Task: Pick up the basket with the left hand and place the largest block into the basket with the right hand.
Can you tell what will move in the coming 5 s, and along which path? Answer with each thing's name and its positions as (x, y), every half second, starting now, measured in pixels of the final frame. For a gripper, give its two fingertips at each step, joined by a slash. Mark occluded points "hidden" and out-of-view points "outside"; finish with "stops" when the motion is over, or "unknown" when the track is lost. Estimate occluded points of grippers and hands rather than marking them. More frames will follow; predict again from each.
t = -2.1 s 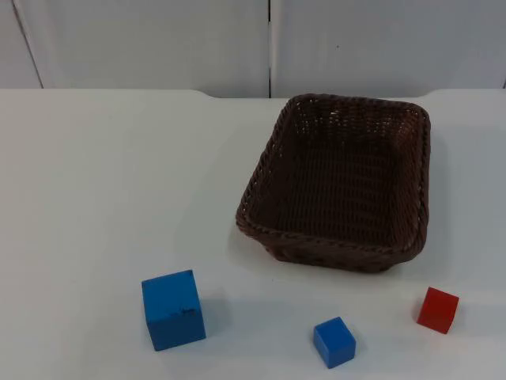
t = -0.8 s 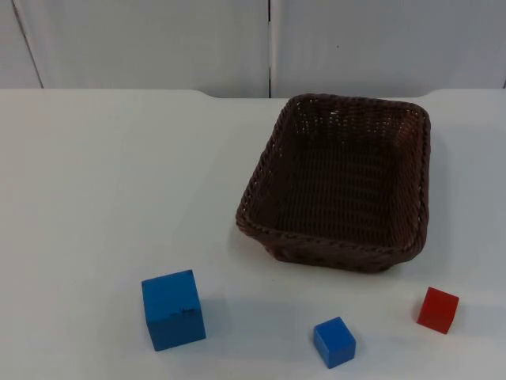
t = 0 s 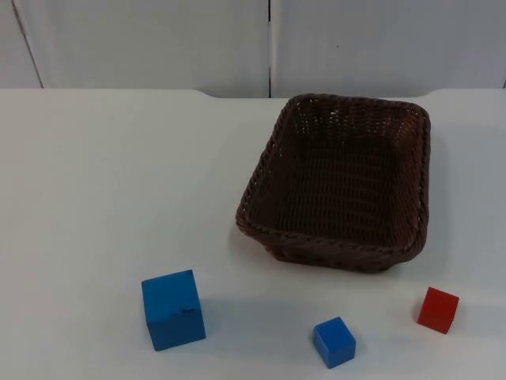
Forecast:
brown wicker basket: (338, 181) (338, 181) (338, 181) (338, 181) (338, 181) (338, 181) (338, 181) (341, 180) (349, 177) (346, 135) (294, 60)
robot's left gripper: outside outside outside (65, 19)/(131, 3) (173, 77)/(229, 70) (221, 119)/(273, 117) (242, 159)/(291, 159) (252, 188)/(297, 190) (282, 187)/(289, 186) (287, 124)/(295, 122) (221, 65)/(230, 61)

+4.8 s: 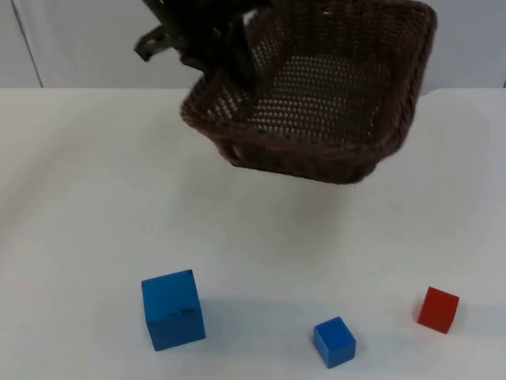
brown wicker basket: (315, 85) (263, 21) (251, 18) (246, 15) (245, 13) (246, 15) (249, 21) (249, 20) (249, 19) (251, 22) (254, 31)
robot's left gripper: (248, 87)/(256, 84) (198, 9)/(207, 4) outside outside outside outside (180, 6)/(190, 1) (180, 6)/(190, 1) (181, 5)/outside (181, 6)/(191, 1) (186, 25)/(195, 20)
robot's right gripper: outside outside outside outside outside outside outside/(355, 316) (235, 375)/(279, 286) (156, 355)/(218, 287) (142, 370)/(202, 295) (112, 334)/(183, 279)

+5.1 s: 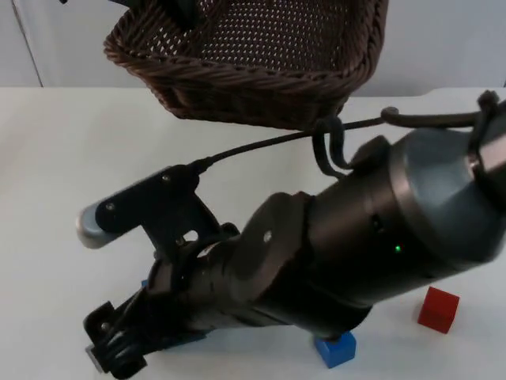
large blue cube: (173, 310) (173, 310) (169, 307) (137, 317) (104, 327) (71, 337) (148, 315) (167, 346) (184, 346) (195, 342) (177, 376)
robot's left gripper: (186, 25)/(195, 20) (186, 26)/(195, 21) (186, 26)/(195, 21) (187, 25)/(196, 20) (187, 25)/(196, 20) (187, 25)/(196, 20) (187, 24)/(197, 19) (188, 25)/(197, 21) (192, 31)/(201, 26) stops
robot's right gripper: (112, 330)/(183, 277) (126, 324)/(199, 285) (144, 325)/(188, 301) (104, 305)/(145, 271) (67, 363)/(105, 312) (56, 373)/(97, 317) (136, 342)/(168, 289) outside/(163, 329) (175, 369)/(197, 316) (171, 378)/(198, 333) outside/(195, 374)

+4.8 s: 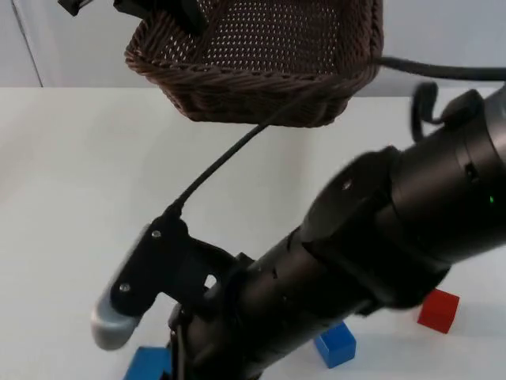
brown wicker basket: (261, 35) (260, 37) (257, 44) (253, 50) (251, 54) (250, 55) (249, 55) (249, 55) (248, 57) (247, 58) (242, 63)
large blue cube: (157, 378) (209, 374) (321, 321) (434, 268) (502, 201) (504, 113) hidden (373, 1) hidden (285, 8) (282, 16)
robot's left gripper: (192, 32)/(201, 27) (192, 34)/(201, 30) (187, 40)/(197, 36) (184, 46)/(193, 42) (184, 46)/(193, 42) (183, 46)/(193, 42) (182, 47)/(192, 43) (182, 47)/(192, 43) (181, 48)/(190, 44) (181, 48)/(190, 44) (174, 52)/(184, 48)
robot's right gripper: outside/(167, 364) outside/(216, 354) outside/(300, 378) (420, 359)/(425, 284) outside outside outside outside outside outside outside

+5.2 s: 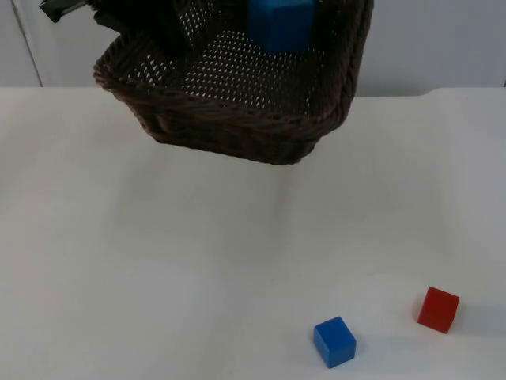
brown wicker basket: (240, 65) (237, 69) (231, 103) (222, 159) (214, 189) (206, 213) (203, 224) stops
large blue cube: (281, 20) (279, 25) (281, 59) (268, 118) (258, 147) (249, 167) (245, 177) stops
robot's left gripper: (172, 53)/(182, 49) (170, 55)/(179, 52) (166, 89)/(175, 87) (160, 153)/(169, 152) (151, 187)/(160, 187) (146, 201)/(156, 200) (103, 182)/(163, 180) (74, 90)/(144, 87) (70, 66)/(149, 63) outside/(61, 40) outside

